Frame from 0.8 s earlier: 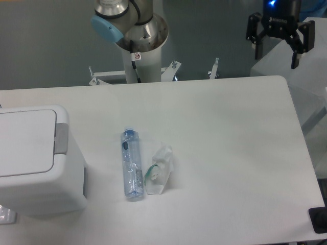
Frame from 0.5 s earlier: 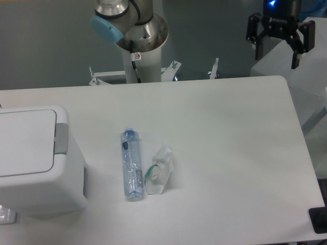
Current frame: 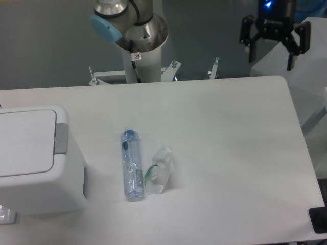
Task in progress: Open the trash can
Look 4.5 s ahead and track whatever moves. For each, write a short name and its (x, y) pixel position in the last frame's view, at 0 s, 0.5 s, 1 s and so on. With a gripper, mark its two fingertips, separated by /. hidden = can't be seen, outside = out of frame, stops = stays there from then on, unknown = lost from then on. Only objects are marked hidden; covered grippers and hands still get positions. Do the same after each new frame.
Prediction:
gripper: (286, 76)/(249, 69) (251, 94)/(211, 87) (187, 129)/(145, 122) (134, 153)/(91, 148) (109, 159)/(66, 154) (104, 159)/(62, 154) (100, 159)/(59, 154) stops

